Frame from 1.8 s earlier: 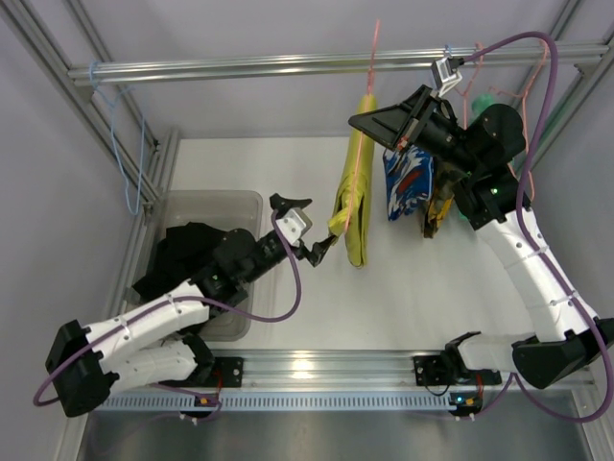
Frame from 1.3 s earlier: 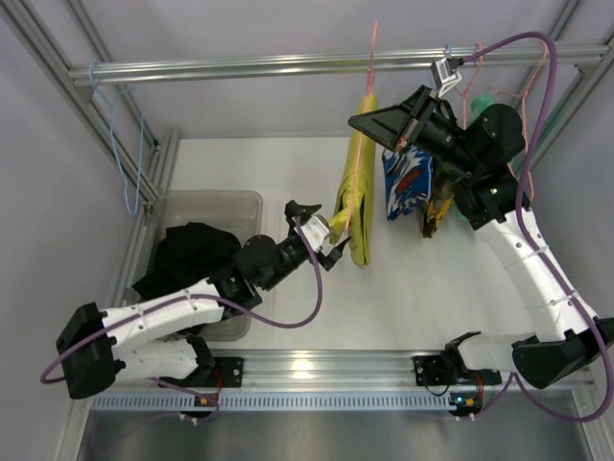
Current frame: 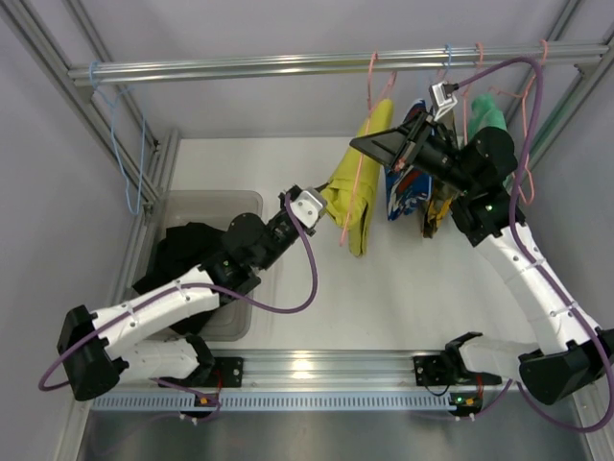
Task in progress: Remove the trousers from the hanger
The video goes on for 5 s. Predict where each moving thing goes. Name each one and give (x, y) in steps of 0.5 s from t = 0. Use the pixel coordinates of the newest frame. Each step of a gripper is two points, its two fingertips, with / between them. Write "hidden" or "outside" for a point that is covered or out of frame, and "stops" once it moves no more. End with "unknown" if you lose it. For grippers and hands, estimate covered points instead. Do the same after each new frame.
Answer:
yellow trousers: (357, 178) (343, 219) (335, 183) (318, 133) (235, 142) (140, 186) (128, 241) (173, 257) (212, 273) stops
pink wire hanger: (365, 150) (353, 175) (353, 171) (353, 177) (354, 179) (354, 178) (348, 177) stops
robot's left gripper: (330, 185)/(330, 185) (325, 162)/(326, 162) (313, 124)/(313, 124) (271, 65)/(271, 65) (151, 15)/(151, 15) (64, 97)/(64, 97) (53, 168)/(53, 168) (114, 213)/(114, 213) (187, 238)/(187, 238) (214, 262)/(219, 267) (204, 214)/(232, 237)
robot's right gripper: (352, 141)/(352, 141) (346, 169)/(346, 169) (348, 179)/(348, 179) (348, 189)/(348, 189) (350, 194)/(350, 194) (349, 195)/(349, 195) (342, 193)/(342, 193) (340, 194)/(340, 194) (339, 195)/(340, 194) (340, 191)/(340, 191) (345, 191)/(345, 191)

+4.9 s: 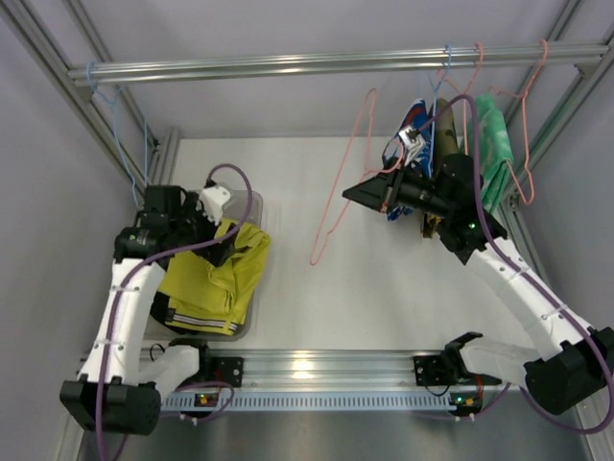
pink wire hanger: (349, 175) (349, 173) (348, 178) (346, 182) (319, 174) (253, 150) (183, 143) (154, 127) (159, 136) stops
robot's left gripper: (209, 232)/(235, 254) (225, 186)/(252, 212) (310, 204)/(330, 236) (317, 197)/(330, 213) (319, 205)/(319, 205) (241, 185)/(241, 186) (174, 169)/(175, 169) (161, 153)/(162, 153) (163, 158)/(166, 157) (141, 168)/(178, 166) (134, 160)/(177, 169)
robot's right gripper: (344, 192)/(344, 192) (344, 182)/(344, 182) (340, 182)/(340, 183) (336, 185)/(337, 185) (328, 184)/(329, 186) (322, 173)/(340, 176) (325, 178)/(343, 174) (334, 179)/(351, 172) (336, 181)/(352, 176) (337, 182)/(353, 176) (406, 158)/(436, 150)

